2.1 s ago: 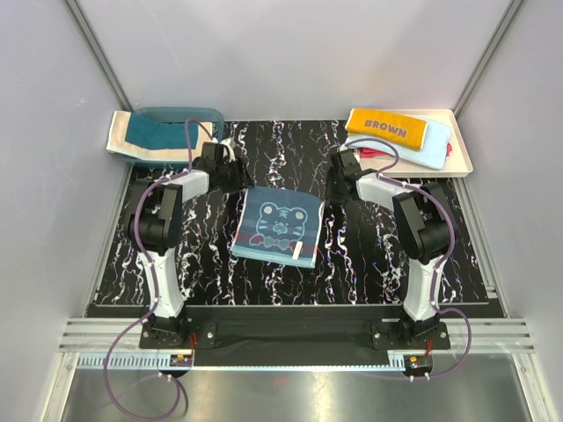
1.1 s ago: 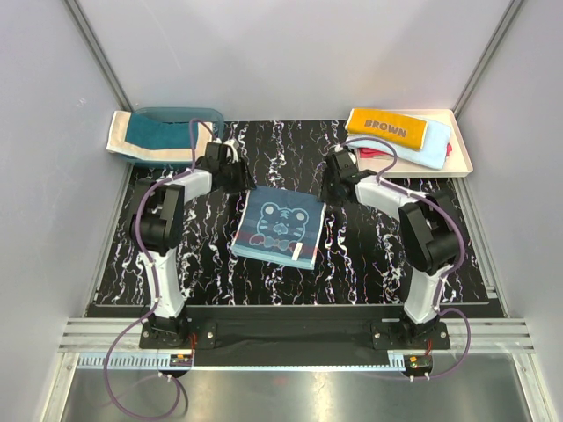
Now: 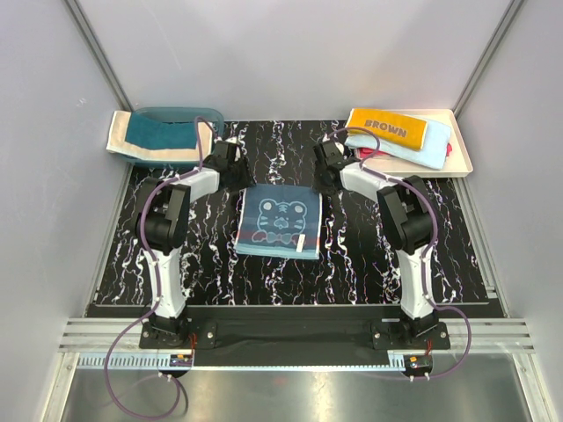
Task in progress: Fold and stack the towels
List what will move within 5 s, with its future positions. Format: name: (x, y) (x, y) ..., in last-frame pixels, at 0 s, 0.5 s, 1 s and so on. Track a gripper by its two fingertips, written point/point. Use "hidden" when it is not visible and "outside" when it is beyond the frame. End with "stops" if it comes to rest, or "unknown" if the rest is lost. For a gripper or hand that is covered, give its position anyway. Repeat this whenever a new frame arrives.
robot's left gripper: (246, 187)/(254, 184) (244, 185)/(251, 183) (242, 183)/(243, 183) (243, 183)/(249, 181) (247, 184)/(247, 184) (245, 177)/(245, 177) (242, 183)/(242, 183) (245, 198)/(245, 198) (243, 201)/(243, 201) (242, 206)/(242, 206) (242, 207)/(242, 207)
robot's right gripper: (317, 192)/(322, 193) (315, 187)/(319, 188) (317, 187)/(317, 187) (317, 187)/(317, 187) (317, 187)/(317, 187) (320, 185)/(320, 185) (323, 183)/(323, 183) (323, 204)/(323, 204) (324, 207)/(324, 207) (323, 214)/(323, 214) (324, 222)/(324, 222)

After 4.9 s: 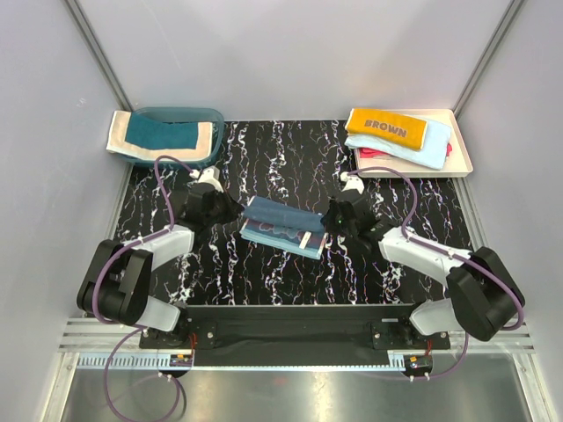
robot's left gripper: (242, 207)/(242, 207) (243, 209)/(243, 209) (243, 214)/(243, 214) (241, 215)/(241, 215) (231, 221)/(238, 218) (254, 207)/(261, 205) (253, 223)/(260, 221) stops
robot's right gripper: (323, 220)/(323, 220) (324, 228)/(324, 228) (323, 231)/(323, 231) (321, 240)/(324, 240) (324, 234)/(328, 234) (315, 237)/(318, 237) (312, 252)/(315, 253) (314, 251)/(324, 253) (316, 241)/(328, 245) (312, 236)/(323, 241) (313, 234)/(313, 234)

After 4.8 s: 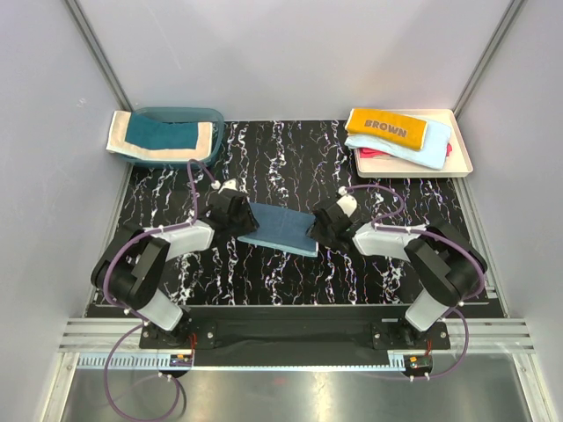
blue tiger towel: (280, 229) (286, 224) (305, 185) (318, 157) (329, 136) (337, 120) (349, 111) (385, 117) (397, 122) stops
robot's left gripper: (251, 227)/(258, 225) (251, 216)/(263, 211) (241, 187)/(254, 183) (238, 199)/(252, 198) (239, 201)/(252, 200) (241, 203)/(254, 201) (242, 204)/(255, 202) (245, 206)/(258, 204) (246, 207)/(259, 205) (246, 207)/(259, 205) (240, 202)/(255, 199)
robot's right gripper: (309, 232)/(316, 236) (319, 225)/(319, 225) (333, 159)/(333, 159) (345, 117)/(345, 117) (346, 98)/(346, 98) (351, 81)/(351, 81) (372, 77)/(372, 77) (423, 105)/(423, 105) (421, 124)/(435, 128) (424, 123)/(448, 135) (385, 123)/(409, 136)

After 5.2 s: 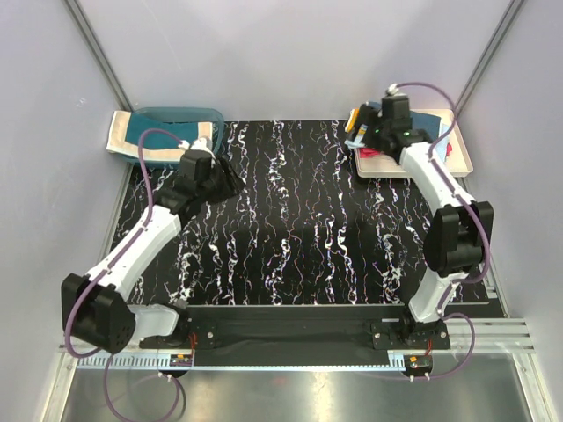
teal and beige Doraemon towel: (159, 138) (159, 138) (159, 138) (160, 138) (161, 136) (171, 130) (212, 113) (268, 108) (303, 206) (298, 206) (295, 206)
robot's left gripper: (229, 190)/(244, 184) (179, 138)/(190, 124) (183, 153)/(191, 141) (186, 152)/(190, 146) (188, 145)/(188, 145) (184, 92)/(184, 92) (210, 72)/(210, 72) (250, 56)/(250, 56) (278, 196)/(289, 194) (254, 219)/(270, 215) (235, 227)/(249, 222)
robot's right gripper: (350, 136)/(375, 146) (306, 175)/(331, 179) (305, 176)/(330, 180) (304, 175)/(328, 179) (303, 175)/(328, 180) (301, 178)/(325, 182) (300, 179)/(324, 183) (305, 175)/(330, 180) (330, 190)/(355, 199) (322, 212)/(344, 217) (291, 206)/(310, 212)

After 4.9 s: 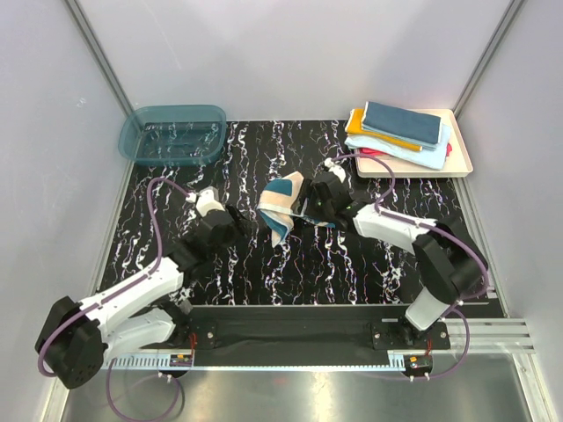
teal and beige Doraemon towel: (295, 206) (294, 206) (292, 206) (292, 206) (291, 206) (296, 206) (301, 207) (305, 209) (305, 211) (303, 206) (299, 195)
robot's left gripper: (236, 228)/(250, 222) (230, 229)/(244, 223) (231, 232)/(245, 226) (232, 231)/(245, 226) (232, 231)/(246, 225) (240, 232)/(253, 227) (259, 239)/(271, 234) (271, 241)/(279, 237) (272, 238)/(272, 238) (259, 203)/(259, 203) (242, 174)/(242, 174)
robot's right gripper: (293, 207)/(312, 212) (287, 205)/(303, 212) (290, 212)/(304, 221) (288, 208)/(301, 217) (291, 208)/(298, 213) (307, 203)/(307, 203) (342, 202)/(342, 202) (357, 211)/(357, 211) (359, 212)/(359, 212) (354, 192)/(354, 192) (366, 155)/(366, 155)

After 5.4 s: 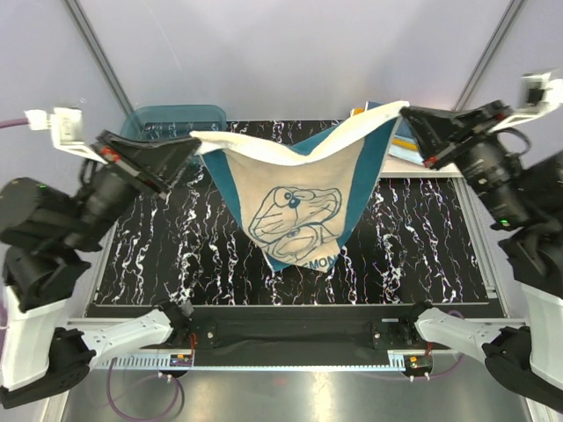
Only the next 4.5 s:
teal and beige Doraemon towel: (296, 186) (296, 174) (284, 184) (278, 184) (281, 175) (281, 189) (281, 195) (281, 199) (281, 203) (281, 206)
robot's left gripper: (199, 136)/(199, 136) (156, 101)/(156, 101) (201, 49)/(201, 49) (217, 83)/(217, 83) (231, 98)/(231, 98) (227, 131)/(227, 131) (232, 167)/(232, 167) (228, 194)/(228, 194) (229, 207)/(229, 207) (222, 200)/(222, 200)
robot's right gripper: (403, 106)/(403, 106) (451, 71)/(451, 71) (348, 46)/(348, 46) (334, 86)/(334, 86) (337, 101)/(337, 101) (338, 124)/(338, 124) (336, 166)/(336, 166) (332, 200)/(332, 200) (335, 201)/(335, 201) (340, 191)/(340, 191)

